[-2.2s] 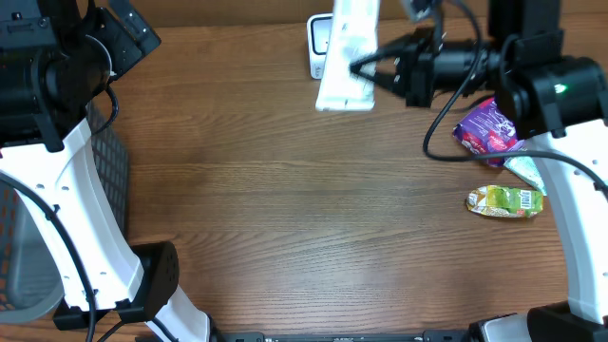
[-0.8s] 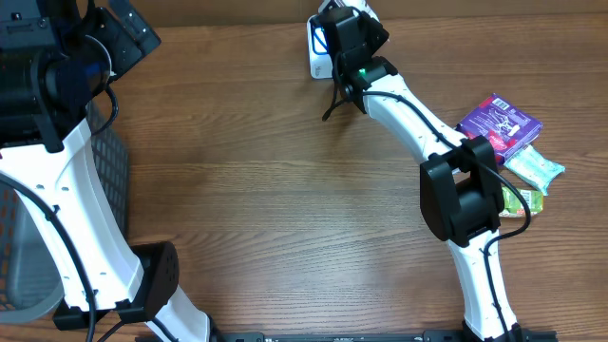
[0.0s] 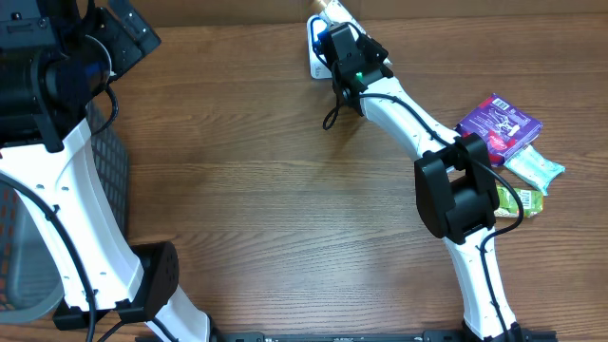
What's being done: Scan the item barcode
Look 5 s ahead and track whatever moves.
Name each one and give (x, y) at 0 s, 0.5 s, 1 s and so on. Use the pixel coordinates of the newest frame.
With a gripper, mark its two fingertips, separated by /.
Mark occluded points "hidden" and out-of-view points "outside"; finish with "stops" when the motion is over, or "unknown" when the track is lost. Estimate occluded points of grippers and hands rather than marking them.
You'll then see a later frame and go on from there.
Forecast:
white tube with gold cap: (352, 30) (341, 47) (278, 106) (411, 140) (543, 174) (531, 193) stops
robot's right gripper: (371, 50)/(371, 50) (359, 64)/(359, 64) (299, 125)/(299, 125) (440, 122)/(440, 122) (523, 174)/(523, 175) (504, 151)/(539, 189) (462, 103)/(514, 126) (436, 131)/(495, 136) (436, 50)/(494, 56) (475, 134)/(535, 129) (454, 184)/(507, 179)

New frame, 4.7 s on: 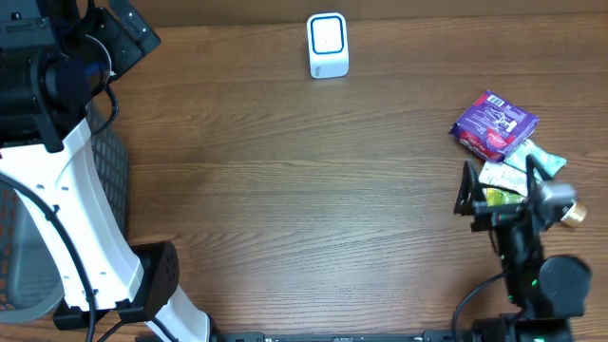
robot's left gripper: (88, 71)/(139, 27) (88, 72)/(139, 27) (88, 72)/(139, 27) (88, 72)/(139, 27) (89, 73)/(139, 28) (104, 56)/(165, 31) (157, 95)/(221, 117) (185, 166)/(240, 185) (199, 194)/(246, 213) (190, 193)/(240, 209) (190, 193)/(240, 209)
robot's right gripper: (468, 162)/(526, 156) (452, 188)/(504, 183) (450, 194)/(501, 189) stops

